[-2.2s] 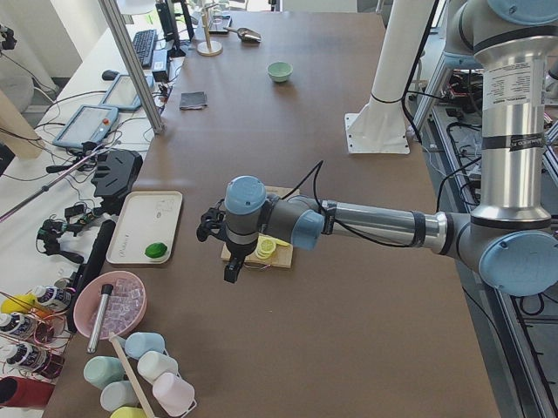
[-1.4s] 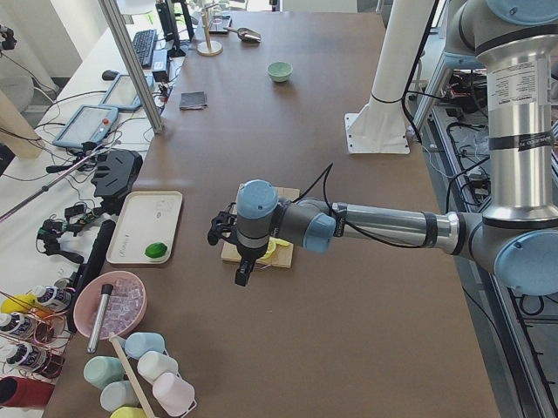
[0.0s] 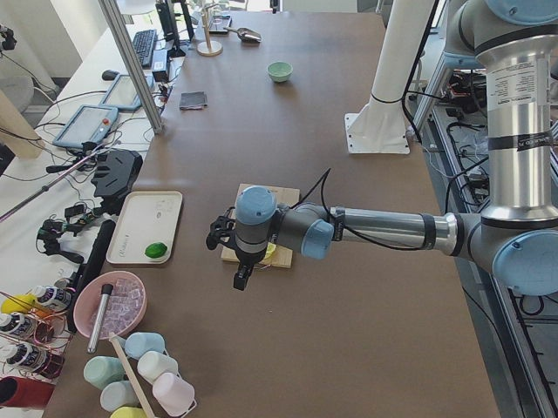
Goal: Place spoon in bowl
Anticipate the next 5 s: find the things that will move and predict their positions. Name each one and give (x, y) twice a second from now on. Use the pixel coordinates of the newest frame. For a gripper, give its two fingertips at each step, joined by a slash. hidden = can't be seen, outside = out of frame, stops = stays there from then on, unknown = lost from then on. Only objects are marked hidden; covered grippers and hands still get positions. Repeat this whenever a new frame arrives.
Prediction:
green bowl: (280, 71) (280, 71) (280, 71) (280, 71) (280, 71) (279, 72) (277, 73) (275, 76) (279, 92) (284, 110) (287, 119)
left gripper: (238, 290)/(241, 286) (240, 269)/(243, 265) (243, 247)/(245, 243) (247, 230)/(248, 227) (251, 214)/(252, 211) (253, 215)/(253, 211) (254, 217)/(255, 213) (255, 219)/(256, 214) (256, 218)/(257, 214) (257, 217)/(258, 213) (257, 209)/(258, 206)
right gripper: (275, 13)/(275, 11) (273, 19)/(273, 17) (271, 26)/(271, 23) (272, 42)/(272, 39) (274, 60)/(274, 57) (275, 64)/(275, 61) (275, 66)/(275, 63) (275, 69)/(275, 67) (279, 86)/(279, 83) (285, 103)/(285, 101) (288, 113)/(288, 110)

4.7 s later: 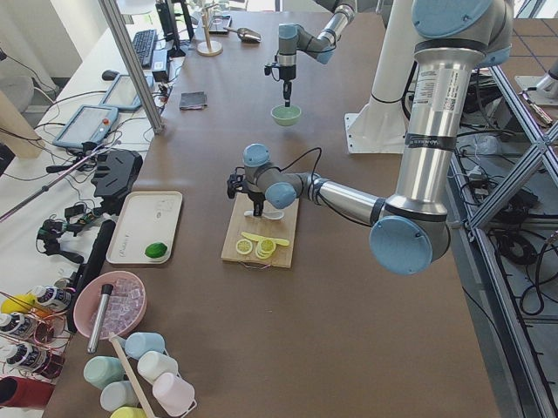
white spoon: (266, 215) (265, 203) (266, 179) (269, 145) hidden hidden hidden hidden (283, 131) stops
green bowl: (286, 115) (288, 120) (289, 125) stops
left gripper: (257, 217)/(258, 213) (257, 206)/(258, 203) (259, 183)/(259, 180) (264, 149)/(265, 145) (268, 145)/(269, 141) (271, 142)/(272, 138) (265, 167)/(267, 163) (250, 217)/(253, 214) (235, 267)/(239, 264) (236, 284)/(240, 281) (240, 292)/(244, 288)
right gripper: (287, 109)/(287, 106) (289, 114)/(289, 112) (289, 116)/(289, 114) (284, 110)/(284, 107) (277, 94)/(277, 91) (269, 79)/(269, 76) (267, 61)/(267, 58) (268, 41)/(268, 39) (269, 22)/(269, 19) (269, 16)/(269, 14) (268, 15)/(268, 13)

